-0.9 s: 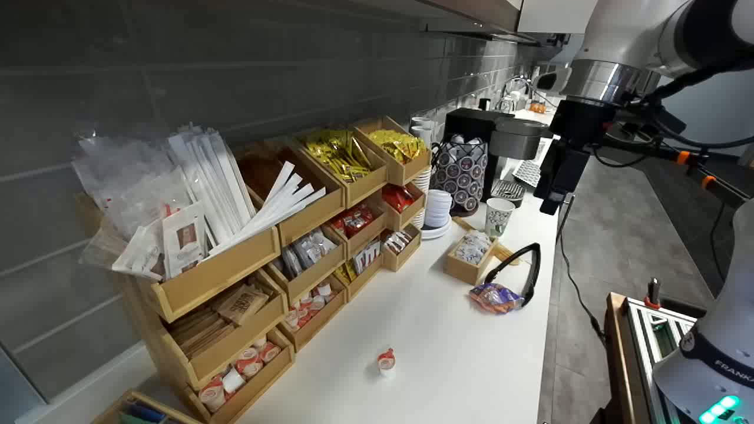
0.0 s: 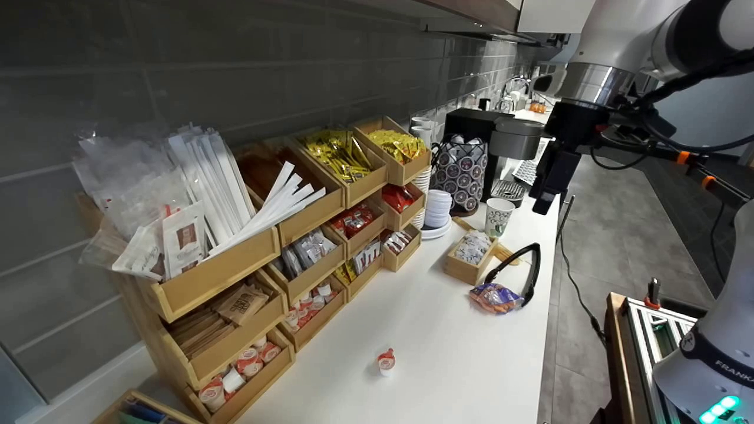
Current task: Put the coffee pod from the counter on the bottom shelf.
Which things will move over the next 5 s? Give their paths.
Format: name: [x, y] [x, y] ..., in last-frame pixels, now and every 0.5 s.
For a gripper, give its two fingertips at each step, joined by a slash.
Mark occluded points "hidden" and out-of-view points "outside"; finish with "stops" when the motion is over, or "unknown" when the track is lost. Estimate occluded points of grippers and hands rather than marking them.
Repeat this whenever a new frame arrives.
small white pod with red lid: [386, 362] [386, 362] [386, 362] [386, 362] [386, 362] [386, 362] [386, 362] [382, 366] [370, 364] [355, 346] [338, 326]
gripper: [533, 198]/[537, 213] [478, 240]/[479, 258] [443, 301]/[445, 326] [430, 323]/[432, 350] [424, 323]/[424, 349] [417, 325]/[413, 348] [400, 339]/[398, 353] [384, 351]/[384, 353] [375, 351]/[375, 351] [356, 340]/[355, 340] [347, 317]/[347, 317]

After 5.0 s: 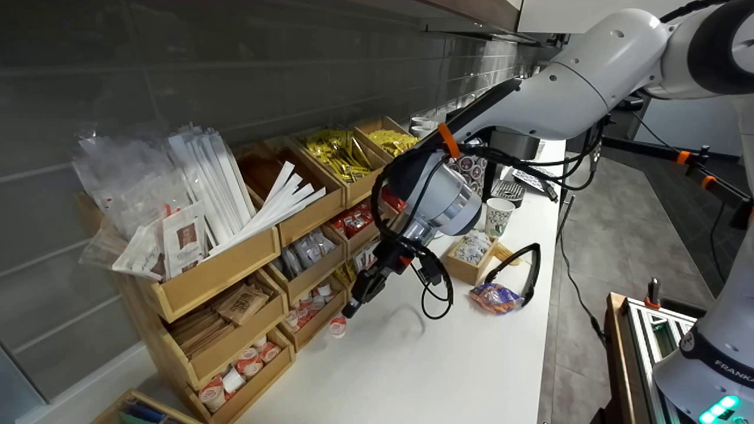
small white pod with red lid: [338, 326] [335, 306] [334, 307] [329, 307] [318, 307] [308, 308] stops
gripper: [347, 317]/[347, 317] [345, 297]/[344, 297] [345, 299]/[345, 299] [339, 299]/[339, 299] [326, 303]/[326, 303] [320, 299]/[320, 299] [324, 304]/[319, 302] [332, 306]/[313, 298] [337, 300]/[316, 293] [353, 299]/[335, 299] [380, 298]/[366, 305]

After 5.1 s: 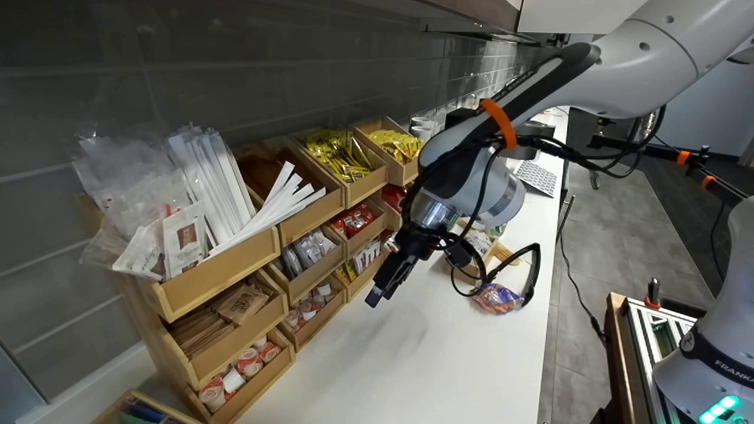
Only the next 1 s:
gripper: [384, 298]/[371, 305] [410, 280]/[397, 292] [434, 259]/[427, 278]

